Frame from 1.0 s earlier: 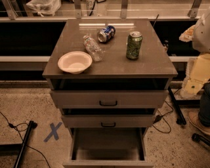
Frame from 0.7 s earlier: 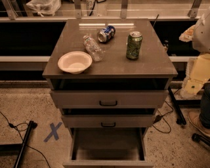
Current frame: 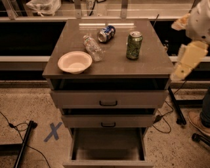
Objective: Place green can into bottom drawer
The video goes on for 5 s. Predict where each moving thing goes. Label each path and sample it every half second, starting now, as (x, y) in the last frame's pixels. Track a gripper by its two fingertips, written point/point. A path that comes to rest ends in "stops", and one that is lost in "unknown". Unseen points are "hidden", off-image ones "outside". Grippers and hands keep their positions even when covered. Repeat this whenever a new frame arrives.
green can: (134, 45) (134, 45) (134, 45) (134, 45) (134, 45) (134, 45) (135, 45) (144, 45) (155, 50) (165, 84) (161, 98)
robot gripper: (175, 79)/(173, 26) (156, 63)/(163, 19) (138, 46)/(154, 12) (132, 46)/(149, 18) (126, 47)/(145, 23) (126, 45)/(139, 30) (127, 42)/(132, 33) (136, 44)/(141, 32) (146, 50)/(151, 33) (156, 84)/(160, 69) (154, 99)/(157, 85)

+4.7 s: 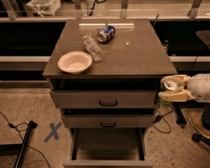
green can: (166, 94) (158, 100) (147, 110) (135, 123) (129, 130) (126, 139) (124, 144) (121, 145) (116, 142) (113, 141) (112, 142)
robot gripper: (159, 95)/(162, 80) (151, 101)/(154, 87) (140, 111)/(144, 98) (128, 124)/(132, 112) (122, 131)/(126, 118) (120, 140)/(124, 128) (119, 145)/(122, 134) (116, 147)/(119, 136) (111, 145)/(115, 135) (108, 144)/(111, 134) (107, 145)/(111, 135)

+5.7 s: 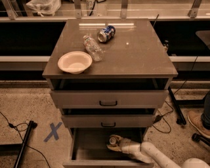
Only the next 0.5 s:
robot gripper: (107, 146)/(110, 136) (107, 148)/(115, 132)

